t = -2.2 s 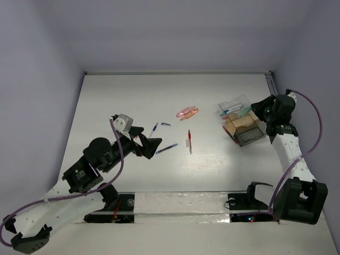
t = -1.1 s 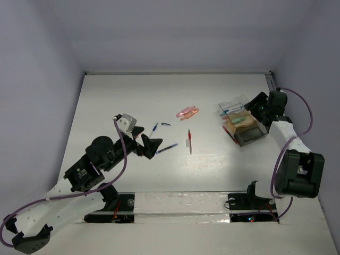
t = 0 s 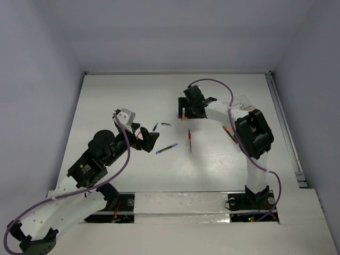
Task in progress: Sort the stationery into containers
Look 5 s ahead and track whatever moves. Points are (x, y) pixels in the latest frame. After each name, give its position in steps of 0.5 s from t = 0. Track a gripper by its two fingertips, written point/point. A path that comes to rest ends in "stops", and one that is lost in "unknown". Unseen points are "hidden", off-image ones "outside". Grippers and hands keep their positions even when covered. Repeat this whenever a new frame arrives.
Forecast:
orange highlighter: (189, 114) (190, 115) hidden hidden hidden (196, 113) (198, 114) (190, 120) (182, 127) (181, 128) (180, 128)
robot's left gripper: (141, 124)/(159, 133) (141, 123)/(159, 132) (143, 123)/(160, 133) (143, 123)/(161, 133) (143, 123)/(160, 132) (147, 123)/(164, 131) (153, 127)/(168, 130) (163, 124)/(176, 125) (167, 112)/(177, 114) (171, 113)/(180, 114) (172, 116)/(180, 117)
robot's right gripper: (181, 116)/(194, 116) (183, 117)/(194, 117) (197, 122)/(202, 122) (196, 118)/(205, 117) (197, 120)/(201, 120) (199, 121)/(201, 121) (201, 123)/(201, 123) (196, 122)/(196, 122) (186, 138)/(186, 138) (184, 139)/(184, 139) (183, 135)/(183, 135)

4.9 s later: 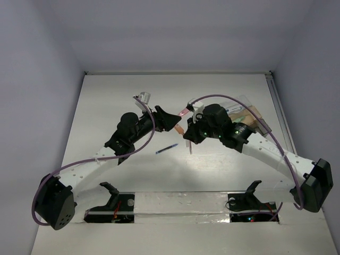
orange highlighter: (180, 129) (180, 127) (180, 126) (180, 125) (177, 124) (174, 126) (173, 126) (172, 127) (172, 130) (165, 139) (149, 148)
orange highlighter cap: (184, 133) (185, 130) (185, 128) (185, 127) (183, 127) (178, 131) (178, 135) (177, 133) (169, 134) (166, 141) (155, 142)
robot's left gripper: (172, 115)/(180, 116) (172, 117)/(180, 118) (174, 119)/(178, 119) (173, 120)/(178, 120) (172, 119)/(177, 119) (167, 118)/(173, 117) (160, 122)/(167, 122) (165, 125)/(172, 124) (168, 122)/(174, 122) (172, 124)/(176, 124) (173, 124)/(175, 124)
robot's right gripper: (183, 136)/(183, 136) (184, 130)/(184, 130) (185, 130)/(185, 130) (185, 126)/(185, 126) (182, 124)/(182, 124) (177, 130)/(177, 130) (177, 130)/(177, 130) (176, 134)/(176, 134) (176, 136)/(176, 136) (177, 136)/(177, 136) (177, 133)/(177, 133)

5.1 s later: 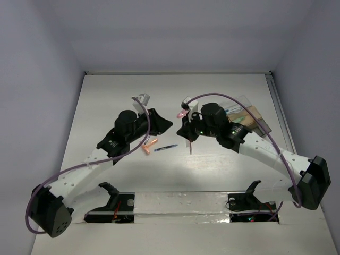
orange highlighter: (146, 149) (146, 149) (146, 148) (147, 149) (147, 150) (148, 150) (149, 146) (150, 141) (157, 134) (166, 127) (165, 127)
orange highlighter cap: (152, 142) (152, 143) (152, 143) (150, 143) (149, 143) (149, 143) (152, 141) (157, 137) (163, 134) (170, 132) (169, 130)
robot's left gripper: (169, 122)/(171, 122) (135, 111)/(142, 112) (122, 113)/(132, 114) (122, 113)/(132, 114) (122, 114)/(132, 114) (121, 113)/(131, 114) (120, 113)/(131, 114) (122, 114)/(132, 114) (144, 123)/(152, 125) (162, 129)/(165, 131) (162, 128)/(165, 131)
robot's right gripper: (176, 133)/(176, 133) (152, 146)/(156, 143) (138, 140)/(142, 135) (140, 145)/(143, 141) (139, 146)/(143, 141) (137, 148)/(141, 142) (140, 152)/(142, 149) (140, 147)/(141, 147) (152, 113)/(152, 113) (160, 114)/(161, 114) (159, 114)/(159, 113)

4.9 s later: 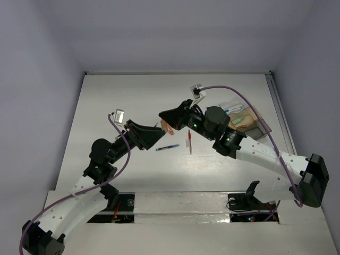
orange highlighter: (165, 126) (164, 127) (163, 125) (161, 124) (160, 125) (160, 126) (156, 121) (155, 121) (156, 124) (156, 128) (155, 130)
orange highlighter cap: (169, 130) (168, 130) (167, 127) (165, 127) (163, 125) (161, 124) hidden hidden hidden (156, 128) (157, 116)
robot's left gripper: (162, 128)/(165, 131) (162, 128)/(165, 131) (163, 127)/(165, 130) (164, 129)/(165, 131) (162, 130)/(163, 131) (162, 130)/(162, 131) (158, 128)/(159, 129) (158, 128)/(158, 128) (158, 131)/(158, 131) (158, 135)/(158, 135) (158, 137)/(158, 137)
robot's right gripper: (159, 114)/(159, 113) (161, 113)/(161, 113) (161, 112)/(162, 111) (160, 110)/(160, 110) (159, 112)/(159, 112) (158, 115)/(158, 114) (163, 121)/(168, 117) (161, 144)/(164, 143) (154, 141)/(154, 141) (152, 134)/(152, 134) (155, 128)/(156, 128)

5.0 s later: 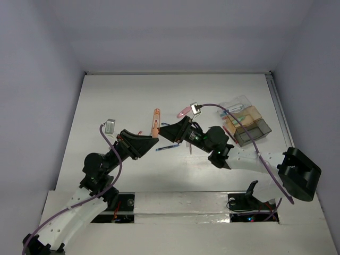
orange highlighter: (155, 130) (155, 131) (156, 132) (158, 134) (159, 133) (159, 132) (160, 132) (160, 132) (162, 131) (165, 134) (167, 137)
orange highlighter cap: (157, 116) (156, 116) (156, 120) (159, 127) (160, 126) (160, 126) (160, 127) (161, 127) (162, 127) (163, 130) (167, 133)
robot's left gripper: (158, 137)/(158, 137) (157, 138)/(158, 138) (158, 140)/(158, 140) (159, 141)/(160, 142) (160, 140)/(160, 141) (161, 139)/(161, 140) (161, 139)/(162, 139) (162, 137)/(162, 138) (163, 136)/(164, 137) (169, 138)/(170, 139) (168, 141)/(168, 142)
robot's right gripper: (155, 128)/(156, 128) (156, 126)/(158, 126) (158, 114)/(161, 113) (161, 107)/(162, 107) (158, 112)/(158, 112) (159, 119)/(161, 116) (159, 121)/(159, 121) (158, 123)/(159, 122) (160, 122)/(161, 122) (158, 127)/(159, 126) (165, 129)/(166, 128)

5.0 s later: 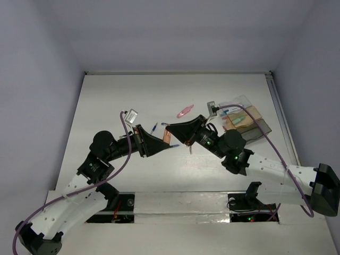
orange highlighter: (167, 137) (165, 128) (164, 127) (163, 126) hidden hidden (241, 125) hidden hidden hidden hidden
orange highlighter cap: (167, 133) (166, 125) (164, 123) (163, 122) hidden hidden (237, 126) hidden hidden hidden hidden
robot's left gripper: (168, 141)/(168, 142) (166, 137)/(167, 138) (166, 138)/(166, 139) (161, 136)/(166, 142) (140, 130)/(153, 141) (135, 131)/(150, 141) (134, 132)/(149, 142) (134, 132)/(150, 142) (134, 131)/(151, 139) stops
robot's right gripper: (165, 129)/(166, 128) (162, 136)/(163, 134) (156, 134)/(157, 133) (184, 107)/(185, 107) (238, 103)/(240, 104) (240, 114)/(241, 116) (239, 113)/(244, 119) (222, 97)/(231, 102) (178, 104)/(192, 105) (176, 116)/(189, 116) (179, 115)/(188, 115)

